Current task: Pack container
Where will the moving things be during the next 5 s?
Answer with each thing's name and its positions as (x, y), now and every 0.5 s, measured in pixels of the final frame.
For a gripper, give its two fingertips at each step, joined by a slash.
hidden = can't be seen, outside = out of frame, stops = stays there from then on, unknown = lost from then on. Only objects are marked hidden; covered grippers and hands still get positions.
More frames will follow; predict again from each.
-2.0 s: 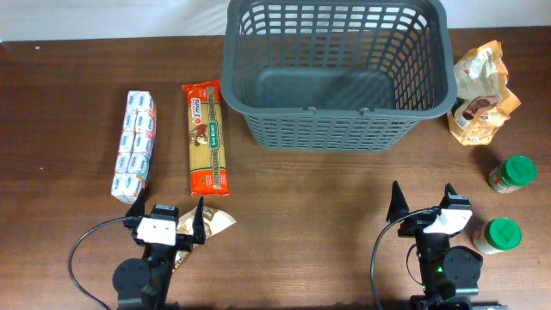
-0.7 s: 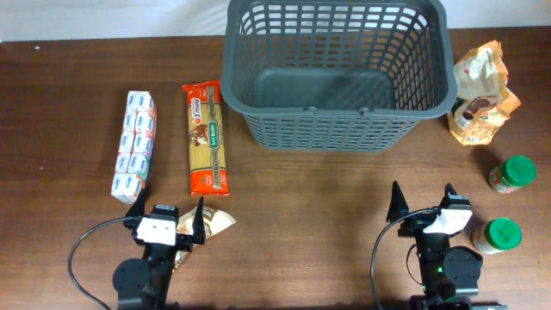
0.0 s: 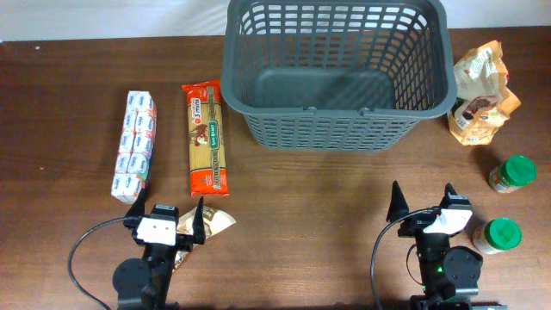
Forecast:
robot's right gripper: (397, 184)/(441, 185) (389, 184)/(432, 181) (450, 158)/(512, 165) (451, 149)/(520, 146) (519, 144)/outside outside outside outside (526, 147)/outside (510, 143)/(549, 170) (506, 149)/(545, 175)

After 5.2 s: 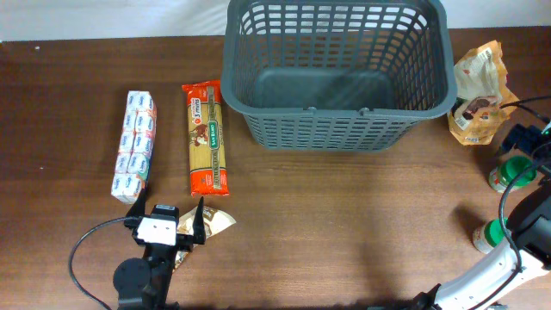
green-lidded jar with red and green label: (512, 174) (512, 174) (512, 174) (512, 175) (510, 177) (510, 178) hidden hidden (355, 76) (365, 94) (368, 99)
robot's right gripper: (498, 156)/(537, 182) (490, 164)/(527, 188) (487, 166)/(523, 190) (483, 171)/(519, 194) (492, 179)/(514, 194) (506, 170)/(528, 186) outside (356, 16)/(388, 15) (340, 82)/(365, 82) (353, 102)/(377, 104) (352, 119)/(375, 121)

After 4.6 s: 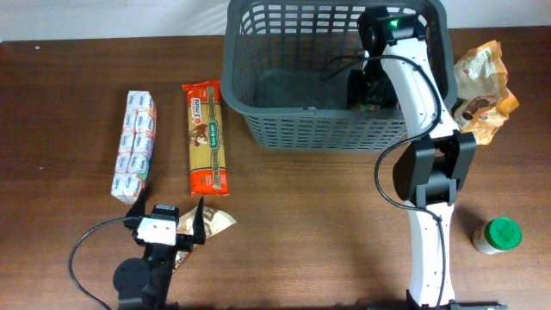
robot's right gripper: (352, 107)/(376, 109) (352, 118)/(375, 121) (345, 118)/(384, 120) (363, 45)/(409, 48) (509, 49)/outside (527, 170)/outside (490, 208)/(519, 251) (498, 218)/(524, 263) (498, 215)/(523, 258) (496, 214)/(519, 257) (494, 210)/(517, 252)

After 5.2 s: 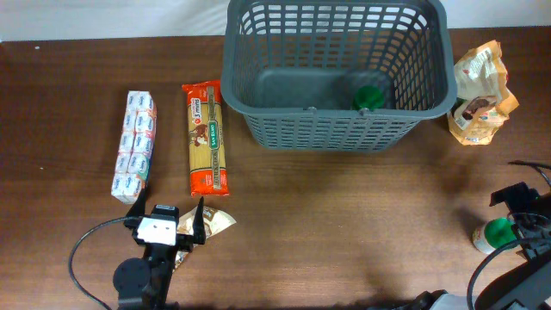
green-lidded jar with pale contents: (497, 236) (497, 236) (497, 236) (497, 236) (496, 236) (494, 235) (492, 239) hidden (451, 30) hidden (372, 81)
robot's right gripper: (493, 209)/(516, 250) (493, 209)/(516, 250) (485, 213)/(507, 253) (475, 221)/(496, 260) (474, 221)/(495, 260) (476, 228)/(490, 253) (499, 210)/(514, 236) (527, 39)/outside (376, 33)/(408, 38) (353, 81)/(381, 83) (351, 88)/(378, 90)

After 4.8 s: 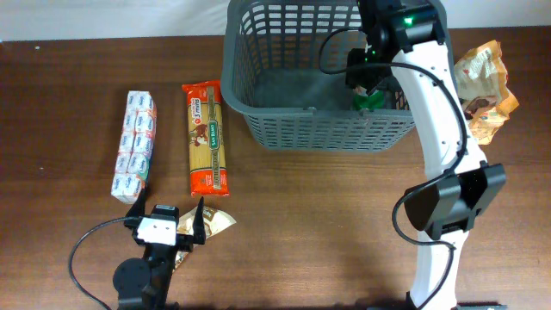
green-lidded jar with pale contents: (367, 81) (379, 82) (391, 83) (381, 88) stops
robot's right gripper: (352, 84)/(380, 86) (353, 86)/(379, 89) (374, 84)/(399, 90) (364, 96)/(389, 101) (362, 96)/(387, 101) (361, 96)/(386, 101) (351, 94)/(391, 103) (355, 70)/(396, 77) (414, 33)/(462, 48) (549, 45)/outside (531, 48)/outside

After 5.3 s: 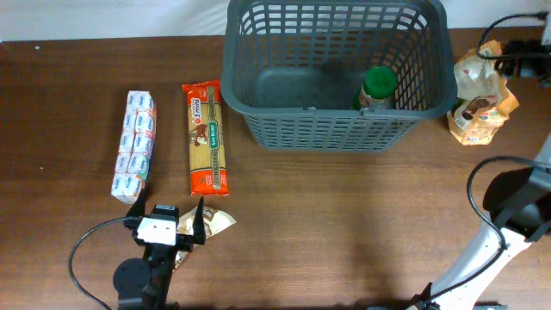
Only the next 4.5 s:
crumpled orange food pouch: (482, 94) (482, 94) (478, 95) (474, 97) (472, 97) (478, 100) (494, 86) (519, 42) (477, 22) (392, 18)
robot's right gripper: (496, 70)/(543, 74) (479, 88)/(521, 91) (458, 99)/(497, 102) (453, 106)/(491, 109) (468, 109)/(475, 110) (473, 110)/(476, 110) (524, 92)/(528, 93) (541, 42)/(545, 43) outside outside

